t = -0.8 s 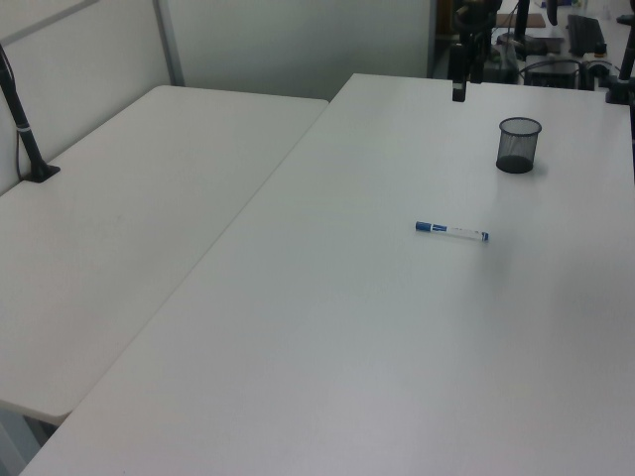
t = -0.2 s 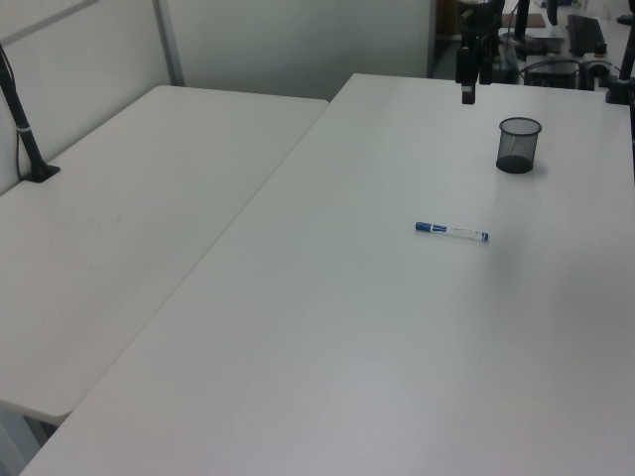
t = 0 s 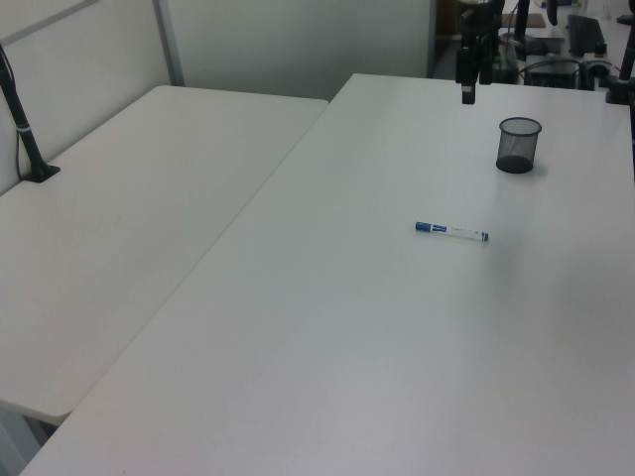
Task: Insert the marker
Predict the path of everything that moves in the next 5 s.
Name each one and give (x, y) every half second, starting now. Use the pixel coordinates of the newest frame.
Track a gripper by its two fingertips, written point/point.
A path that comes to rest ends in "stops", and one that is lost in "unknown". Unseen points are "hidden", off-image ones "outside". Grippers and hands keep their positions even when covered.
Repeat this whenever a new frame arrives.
blue and white marker: (451, 231) (451, 231) (451, 231) (451, 231) (451, 231) (451, 232) (451, 229) (465, 184) (485, 136) (506, 107) (519, 99)
gripper: (484, 85)/(469, 103) (481, 89)/(466, 107) (454, 126)/(440, 146) (444, 186)/(434, 208) (437, 214)/(427, 235) (430, 226)/(424, 240) (427, 228)/(425, 233) (439, 182)/(437, 187) (460, 131)/(458, 136) (486, 99)/(484, 103) (500, 92)/(496, 96)

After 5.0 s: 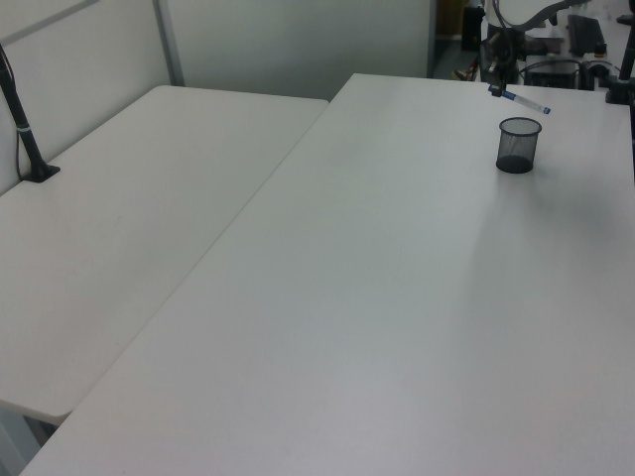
blue and white marker: (519, 99) (517, 99) (515, 106) (510, 113) (507, 110) (500, 107) (498, 108) (501, 127) (503, 139) stops
gripper: (500, 92)/(496, 96) (500, 89)/(497, 93) (496, 95)/(493, 99) (493, 108)/(490, 112) (488, 102)/(485, 106) (484, 96)/(480, 100) (479, 96)/(475, 100) (483, 102)/(477, 107) (489, 95)/(473, 109) (484, 87)/(465, 105) (475, 87)/(458, 106)

